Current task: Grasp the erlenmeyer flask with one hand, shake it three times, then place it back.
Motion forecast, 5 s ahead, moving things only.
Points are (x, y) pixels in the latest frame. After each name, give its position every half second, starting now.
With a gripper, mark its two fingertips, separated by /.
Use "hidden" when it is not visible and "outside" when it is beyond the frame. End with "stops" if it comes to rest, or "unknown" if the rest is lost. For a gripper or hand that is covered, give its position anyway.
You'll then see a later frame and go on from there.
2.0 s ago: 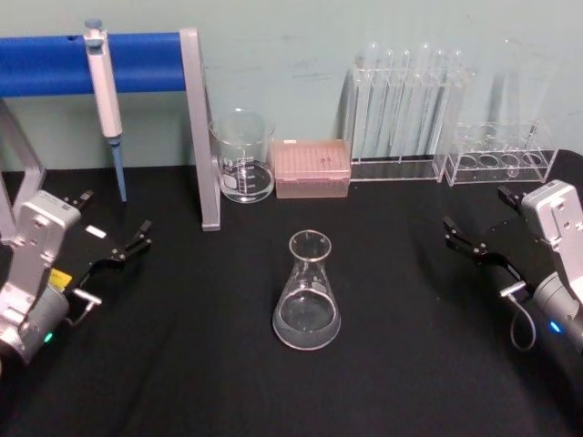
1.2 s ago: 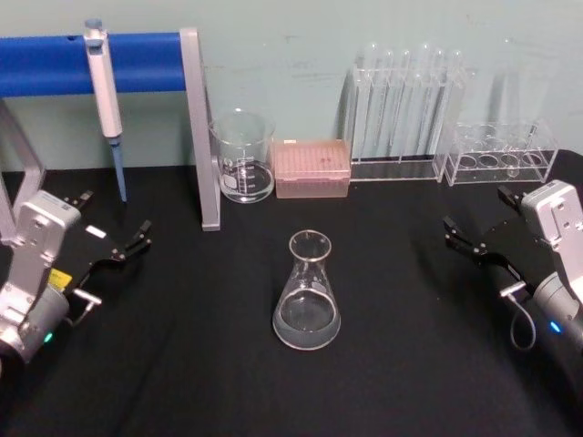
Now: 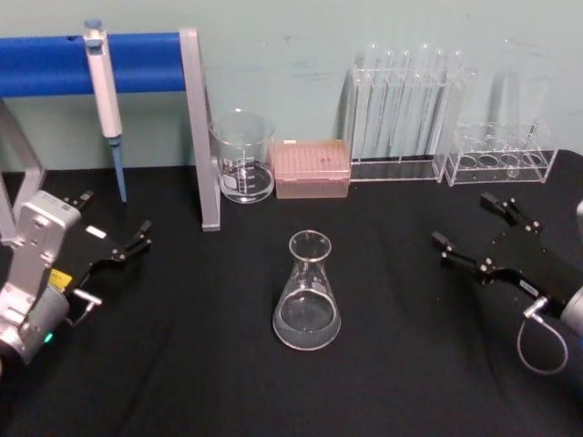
robot's right gripper: (439, 239)/(486, 202) (409, 267)/(448, 222) (372, 286)/(401, 234) (339, 285)/(366, 234) (319, 279)/(346, 229) (304, 278)/(330, 230) (296, 280)/(321, 233) (293, 279)/(318, 234) (291, 280)/(315, 235) stops

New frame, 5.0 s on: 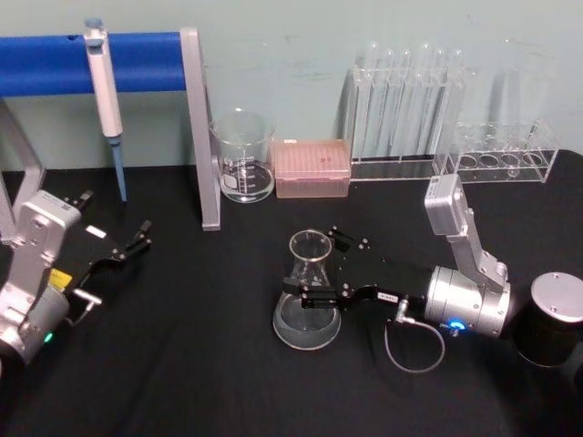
glass erlenmeyer flask: (307, 294) (307, 294) (307, 294) (308, 293) (309, 287) (317, 251) (343, 191) (357, 166) (330, 181) (280, 207) (250, 222)
robot's right gripper: (289, 282)/(312, 236) (289, 282)/(312, 236) (292, 272)/(307, 244) (295, 268)/(305, 247) (295, 268)/(305, 248) (305, 222)/(318, 202) (337, 147)/(355, 130) (356, 129)/(377, 115) (351, 134)/(372, 120) (276, 170)/(294, 150) (231, 194)/(247, 171)

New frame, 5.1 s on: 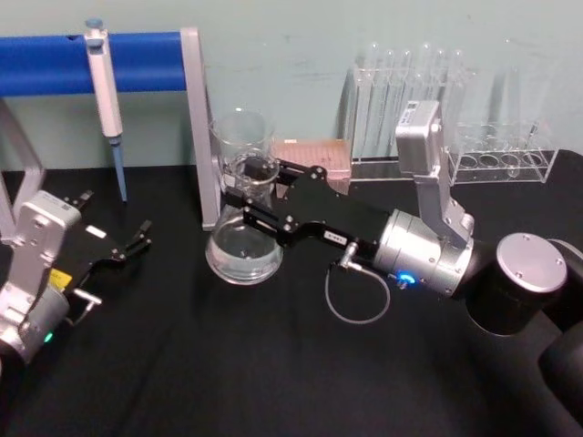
glass erlenmeyer flask: (247, 223) (346, 189) (340, 191) (309, 203) (295, 209) (352, 196) (408, 182) (422, 179) (333, 198) (291, 215) (291, 219)
robot's right gripper: (235, 190)/(251, 168) (331, 152)/(351, 135) (426, 144)/(450, 133) (351, 155)/(373, 140) (259, 186)/(277, 165) (285, 166)/(305, 147) (402, 145)/(425, 132) (418, 144)/(442, 133) (323, 165)/(343, 149) (279, 183)/(297, 164) (278, 184)/(297, 165)

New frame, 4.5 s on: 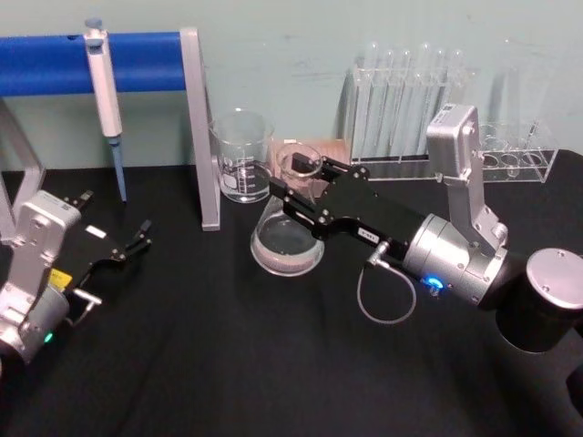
glass erlenmeyer flask: (291, 215) (291, 219) (291, 224) (293, 236) (296, 254) (297, 270) (293, 277) (291, 282) stops
robot's right gripper: (279, 183)/(297, 164) (278, 184)/(297, 165) (279, 187)/(297, 168) (280, 205)/(296, 186) (282, 224)/(298, 205) (282, 242)/(297, 223) (278, 248)/(292, 230) (276, 254)/(289, 236) (275, 258)/(289, 239) stops

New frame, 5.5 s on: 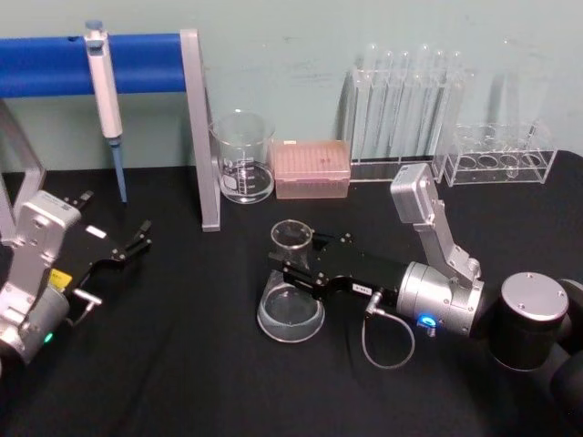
robot's right gripper: (276, 259)/(290, 241) (271, 270)/(296, 236) (269, 272)/(299, 231) (269, 271)/(299, 231) (274, 276)/(303, 236) (296, 282)/(326, 242) (339, 251)/(372, 218) (370, 188)/(415, 165) (382, 191)/(431, 175) (380, 213)/(427, 199) (379, 216)/(426, 202)

